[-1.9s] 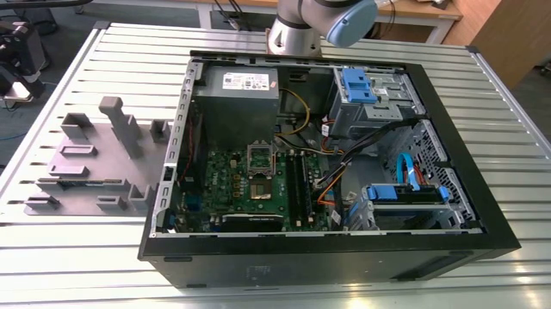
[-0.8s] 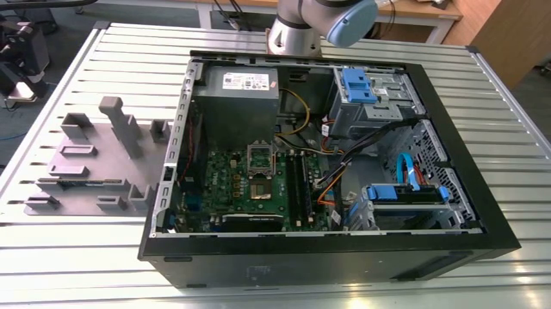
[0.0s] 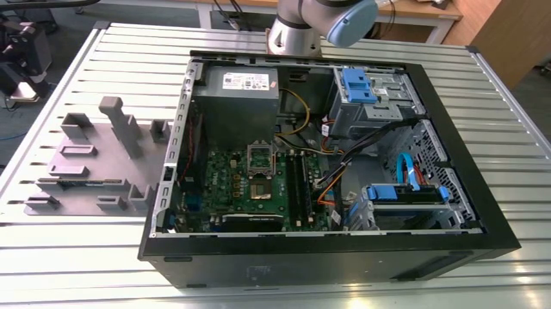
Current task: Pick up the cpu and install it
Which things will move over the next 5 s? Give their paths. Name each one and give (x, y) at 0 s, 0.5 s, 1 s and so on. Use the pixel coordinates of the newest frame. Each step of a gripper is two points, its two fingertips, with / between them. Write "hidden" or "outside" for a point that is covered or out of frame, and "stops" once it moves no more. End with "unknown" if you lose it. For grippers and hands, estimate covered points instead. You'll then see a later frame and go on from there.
square silver CPU chip: (24, 92) (25, 92) (26, 92) (27, 92) (28, 92) (31, 92) (33, 93) stops
gripper: (49, 102)/(22, 102) (50, 102)/(23, 102) (51, 102)/(24, 102) (52, 102)/(25, 102) (53, 102)/(26, 102) (56, 102)/(29, 102) (58, 102)/(32, 102) stops

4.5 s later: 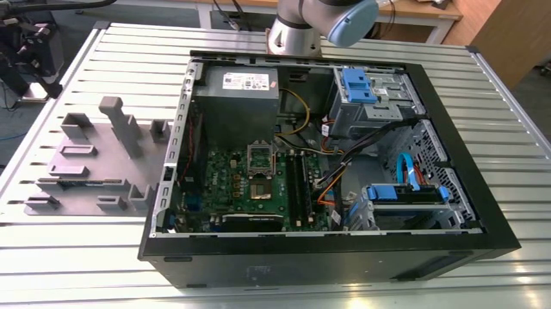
square silver CPU chip: (35, 93) (36, 93) (37, 94) (38, 94) (40, 94) (41, 94) (43, 94) (46, 95) (48, 95) (51, 95) (53, 95)
gripper: (60, 103)/(33, 102) (61, 104)/(34, 104) (62, 105)/(34, 105) (63, 106)/(35, 105) (63, 106)/(36, 105) (65, 106)/(37, 105) (67, 106)/(39, 105) (68, 106)/(41, 105) (70, 106)/(43, 105) (73, 106)/(45, 105) (76, 106)/(49, 105)

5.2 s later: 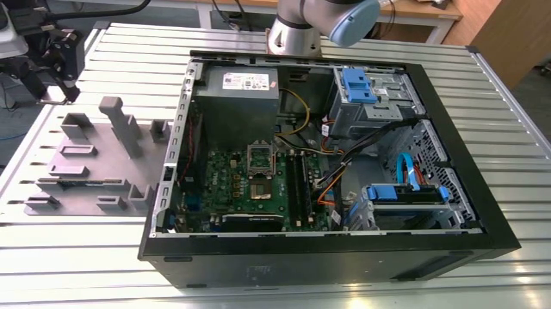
square silver CPU chip: (54, 95) (55, 95) (57, 95) (58, 94) (59, 95) (60, 95) (62, 95) (62, 95) (63, 95) (65, 95) (70, 95)
gripper: (77, 106)/(50, 105) (77, 106)/(50, 105) (78, 106)/(51, 105) (79, 106)/(52, 105) (80, 106)/(53, 105) (82, 106)/(55, 105) (84, 106)/(57, 105) (84, 106)/(57, 105) (84, 106)/(57, 105) (87, 106)/(60, 105) (92, 106)/(65, 105)

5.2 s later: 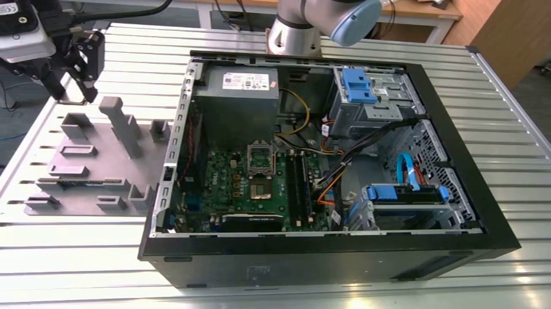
square silver CPU chip: (72, 95) (73, 95) (74, 95) (75, 95) (77, 95) (77, 95) (79, 95) (83, 95) (90, 95) (100, 95) (106, 95)
gripper: (95, 106)/(68, 105) (95, 105)/(68, 104) (95, 105)/(68, 104) (97, 105)/(70, 104) (98, 105)/(71, 104) (98, 105)/(71, 104) (100, 105)/(73, 104) (105, 105)/(78, 104) (112, 105)/(85, 104) (121, 105)/(95, 104) (130, 105)/(103, 104)

